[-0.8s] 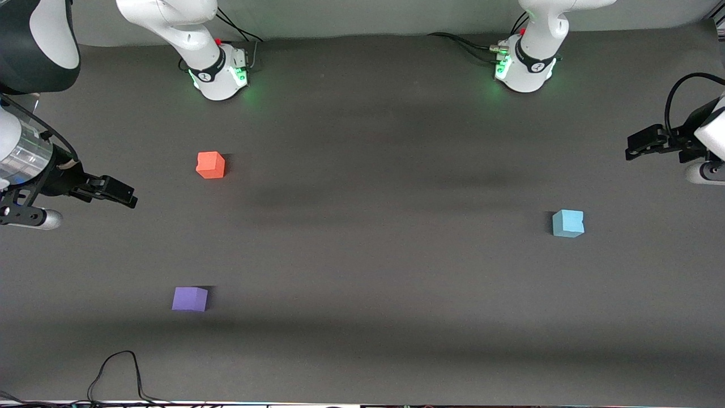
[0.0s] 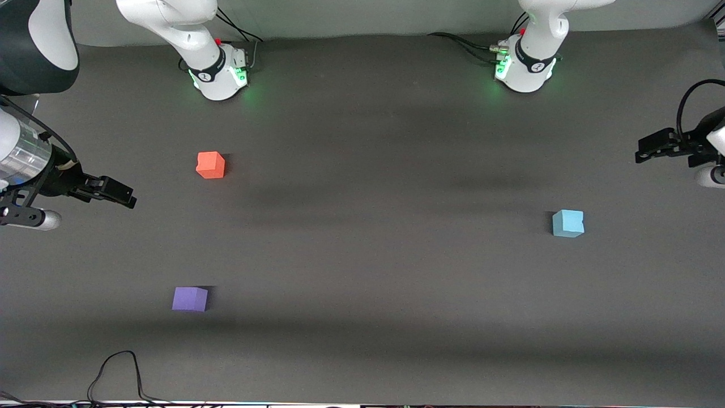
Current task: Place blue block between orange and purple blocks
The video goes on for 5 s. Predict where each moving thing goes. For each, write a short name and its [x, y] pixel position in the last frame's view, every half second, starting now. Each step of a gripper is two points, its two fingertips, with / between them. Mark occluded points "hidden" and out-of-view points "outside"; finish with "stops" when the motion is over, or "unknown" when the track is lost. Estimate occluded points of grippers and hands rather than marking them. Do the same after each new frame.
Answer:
light blue block: [569, 223] [569, 223] [569, 223] [569, 223] [569, 223] [569, 223] [583, 222] hidden hidden [368, 197] [354, 197]
robot's left gripper: [638, 158]/[688, 162] [630, 173]/[675, 178] [589, 201]/[627, 206] [564, 215]/[597, 219] [554, 226]/[586, 232] [560, 230]/[578, 233] [572, 229]/[592, 231] [550, 220]/[573, 220] [421, 207]/[442, 204] [351, 205]/[369, 203] [343, 206]/[363, 204]
robot's right gripper: [93, 198]/[133, 204] [93, 198]/[133, 204] [93, 198]/[133, 204] [93, 198]/[133, 204] [93, 198]/[133, 204] [91, 198]/[130, 204] [89, 198]/[129, 205] [89, 198]/[129, 205] [89, 198]/[129, 205] [90, 198]/[129, 205] [80, 205]/[119, 213]

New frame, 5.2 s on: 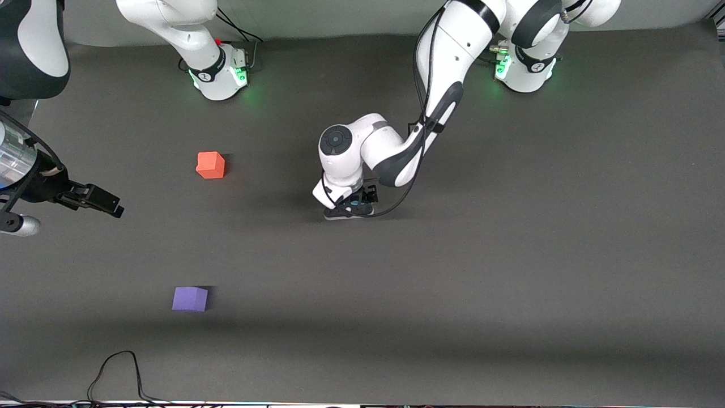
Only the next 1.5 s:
robot's left gripper: [340, 208]/[366, 206] [373, 222]/[408, 216] [505, 212]/[547, 205] [587, 190]/[630, 188]
robot's right gripper: [81, 206]/[120, 214] [92, 208]/[131, 214] [121, 204]/[164, 207] [126, 205]/[166, 207]

